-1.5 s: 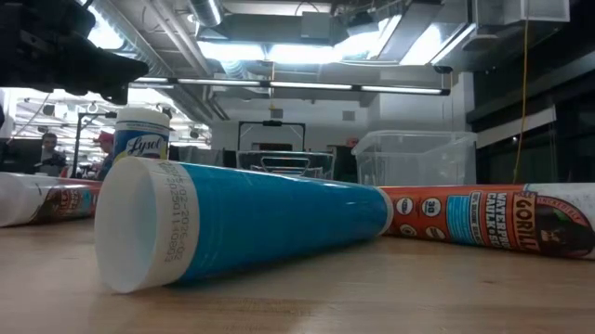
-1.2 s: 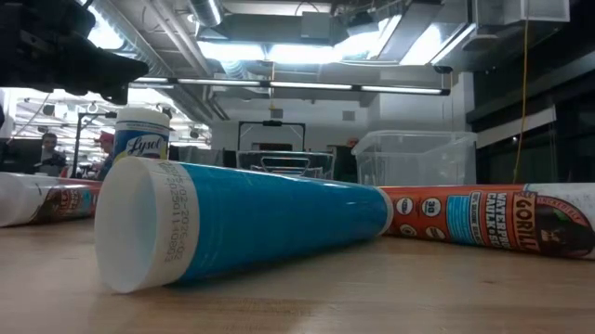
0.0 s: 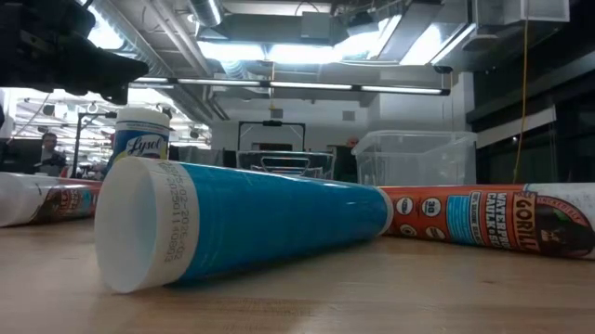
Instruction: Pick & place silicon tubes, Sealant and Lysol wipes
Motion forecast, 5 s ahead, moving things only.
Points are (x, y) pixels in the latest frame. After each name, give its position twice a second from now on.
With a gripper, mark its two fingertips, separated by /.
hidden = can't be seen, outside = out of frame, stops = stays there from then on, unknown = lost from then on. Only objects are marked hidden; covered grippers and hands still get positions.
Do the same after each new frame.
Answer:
robot's right gripper: outside outside outside outside outside (391, 6)/(391, 6) (379, 38)/(377, 40) (374, 67)/(369, 71) (379, 97)/(365, 106) (390, 122)/(365, 132) (385, 146)/(361, 153)

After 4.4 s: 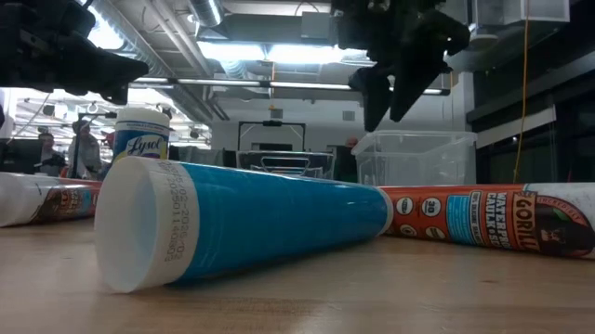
blue silicone tube with white ends: (232, 223) (232, 223) (232, 223) (232, 223) (229, 223) (211, 220) (202, 220) (196, 220) (202, 222) (216, 225) (230, 229)
orange Gorilla sealant tube: (487, 218) (487, 218) (487, 218) (487, 218) (489, 217) (491, 217) (493, 216) (496, 215) (501, 215) stops
blue silicone tube with white ends: hidden hidden hidden hidden hidden hidden hidden hidden hidden (367, 163) (365, 139)
robot's right gripper: (390, 120)/(367, 131) (385, 140)/(362, 148) (384, 163)/(360, 168) (383, 177)/(360, 181) (376, 192)/(353, 194) (372, 191)/(348, 193) (372, 205)/(348, 205) (373, 222)/(351, 220) (371, 221)/(354, 219) (369, 189)/(353, 191) (361, 143)/(349, 150)

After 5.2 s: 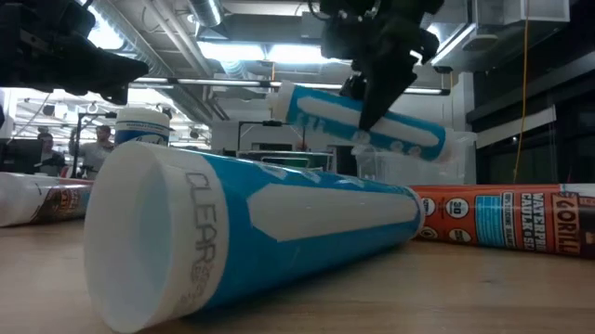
blue silicone tube with white ends: (234, 230) (236, 230) (231, 229) (222, 227) (216, 226) (211, 225) stops
blue silicone tube with white ends: (363, 123) (361, 83) (359, 82) (344, 68) (342, 73) (351, 90) (367, 96) (402, 106) (413, 132) (419, 153) (419, 155)
robot's right gripper: (358, 125)/(348, 135) (348, 81)/(343, 96) (343, 77)/(342, 93) (325, 63)/(329, 78) (322, 70)/(330, 83) (329, 87)/(342, 97) (350, 94)/(368, 102) (383, 109)/(403, 114) (393, 134)/(414, 139) (401, 158)/(422, 162) (398, 159)/(420, 164)

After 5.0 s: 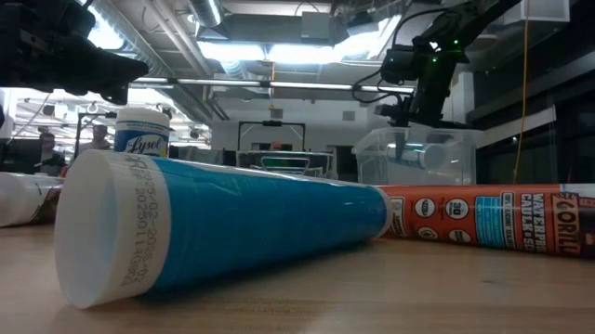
blue silicone tube with white ends: (419, 155) (419, 158) (413, 186) stops
robot's right gripper: (398, 159)/(420, 164) (397, 158)/(421, 164) (394, 158)/(421, 165) (389, 144)/(415, 153) (384, 121)/(408, 134) (365, 88)/(385, 107) (355, 50)/(367, 77) (378, 10)/(377, 49) (459, 1)/(429, 45) (581, 38)/(500, 67) outside

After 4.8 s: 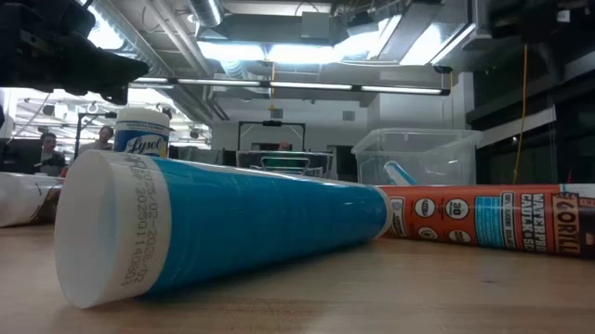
robot's right gripper: outside/(574, 81) outside outside outside outside outside outside outside outside outside outside

